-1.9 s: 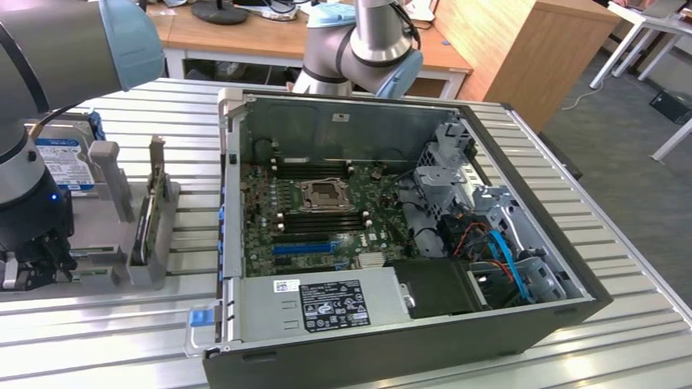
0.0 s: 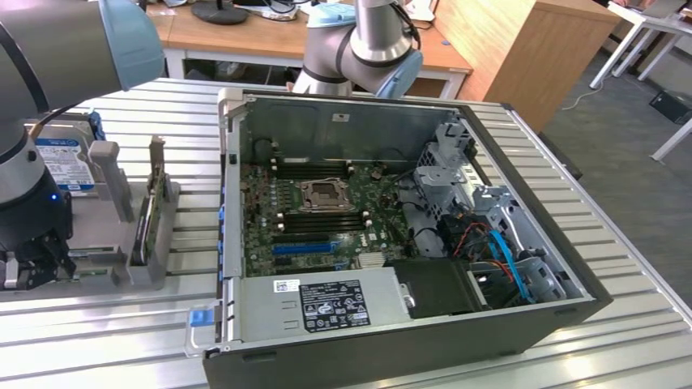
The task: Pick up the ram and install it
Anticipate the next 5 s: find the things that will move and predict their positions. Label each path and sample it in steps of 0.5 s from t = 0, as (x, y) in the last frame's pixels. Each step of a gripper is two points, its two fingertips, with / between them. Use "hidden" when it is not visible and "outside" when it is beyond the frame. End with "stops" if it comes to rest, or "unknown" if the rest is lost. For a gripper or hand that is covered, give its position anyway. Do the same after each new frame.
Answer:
green RAM stick: (61, 276) (58, 274) (54, 271) (50, 268) (45, 263) (40, 257) (36, 252) (31, 245) (27, 238) (22, 231) (18, 223)
black robot gripper: (64, 274)/(65, 271) (62, 273)/(63, 270) (58, 270)/(59, 267) (54, 267)/(55, 264) (50, 261)/(51, 258) (46, 255)/(47, 252) (42, 250)/(43, 246) (37, 243)/(38, 240) (33, 236)/(34, 233) (29, 229)/(30, 226) (24, 221)/(25, 218)

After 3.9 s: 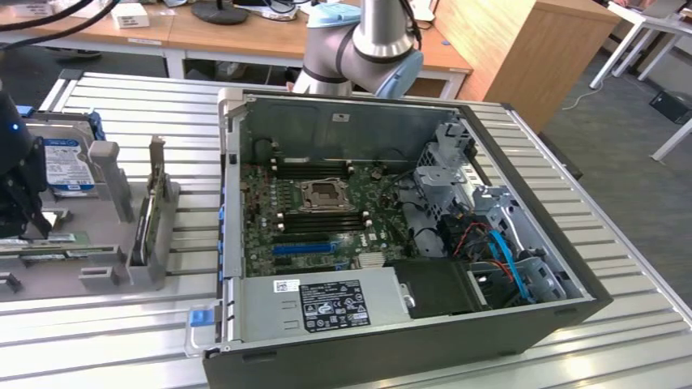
green RAM stick: (28, 240) (23, 232) (19, 225) (14, 216) (8, 206) (4, 194) (2, 182) (1, 168) (0, 155) (0, 148) (0, 146)
black robot gripper: (33, 238)/(35, 234) (29, 230)/(31, 227) (25, 223)/(26, 220) (19, 214)/(20, 211) (13, 203)/(14, 200) (7, 191)/(8, 188) (3, 184)/(4, 180) outside outside outside outside

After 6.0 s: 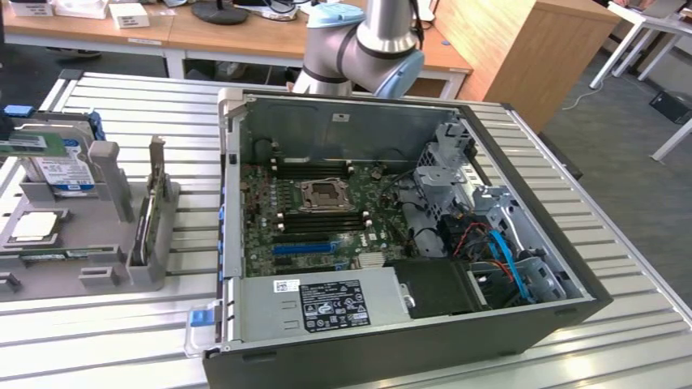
green RAM stick: (0, 143) (2, 143) (17, 143) (38, 144) (63, 144) (89, 144) (114, 145) (139, 145) (165, 145) (190, 146) (215, 146)
black robot gripper: (0, 138)/(1, 135) (17, 139)/(19, 136) (39, 140)/(41, 137) (63, 141)/(65, 137) (89, 142)/(91, 137) (115, 142)/(117, 138) (140, 143)/(141, 138) (165, 143)/(166, 139) (190, 143)/(191, 139) (214, 144)/(215, 140) (239, 144)/(240, 141)

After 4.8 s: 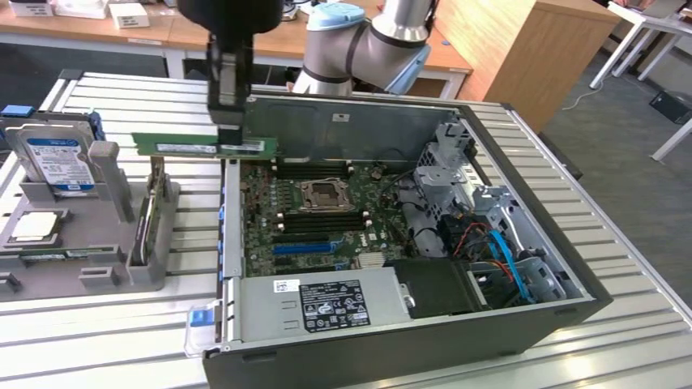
green RAM stick: (205, 146) (229, 147) (255, 147) (279, 147) (299, 148) (318, 148) (336, 149) (352, 149) (356, 149) (352, 142) (350, 135)
black robot gripper: (229, 144)/(230, 140) (254, 145)/(255, 141) (280, 145)/(280, 142) (304, 145)/(304, 142) (323, 146)/(323, 143) (342, 146)/(342, 143) (361, 147)/(361, 143) (376, 147)/(376, 144) (379, 148)/(379, 145) (376, 141)/(376, 137) (373, 134)/(373, 131)

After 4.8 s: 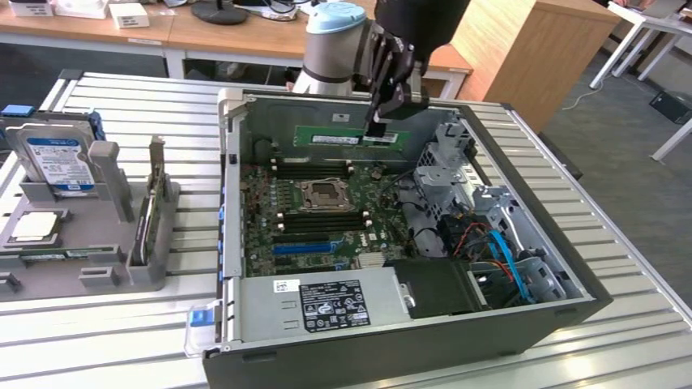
green RAM stick: (350, 137) (348, 133) (346, 128) (344, 124) (342, 120) (341, 121) (340, 126) (339, 132) (337, 137) (336, 143) (335, 148)
black robot gripper: (374, 136)/(374, 133) (372, 131)/(372, 128) (369, 127)/(369, 124) (367, 122)/(367, 119) (364, 117)/(364, 114) (362, 119)/(362, 116) (361, 125)/(361, 122) (359, 130)/(359, 127) (358, 136)/(358, 133) (356, 142)/(356, 139) (355, 147)/(355, 144)

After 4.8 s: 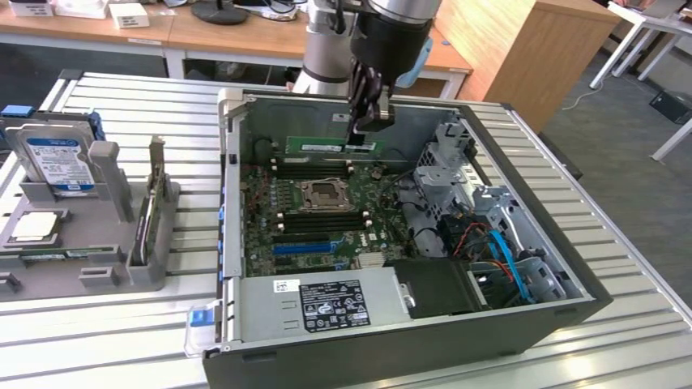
green RAM stick: (335, 146) (334, 152) (333, 155) (333, 156) (333, 156) (333, 157) (334, 159) (334, 163) (334, 166) (333, 170) (333, 172)
black robot gripper: (356, 145)/(356, 142) (353, 150)/(353, 147) (353, 153)/(353, 150) (353, 153)/(353, 150) (353, 153)/(353, 150) (353, 155)/(353, 151) (354, 157)/(354, 154) (354, 161)/(354, 157) (353, 164)/(353, 161) (352, 168)/(352, 164) (351, 170)/(351, 166)

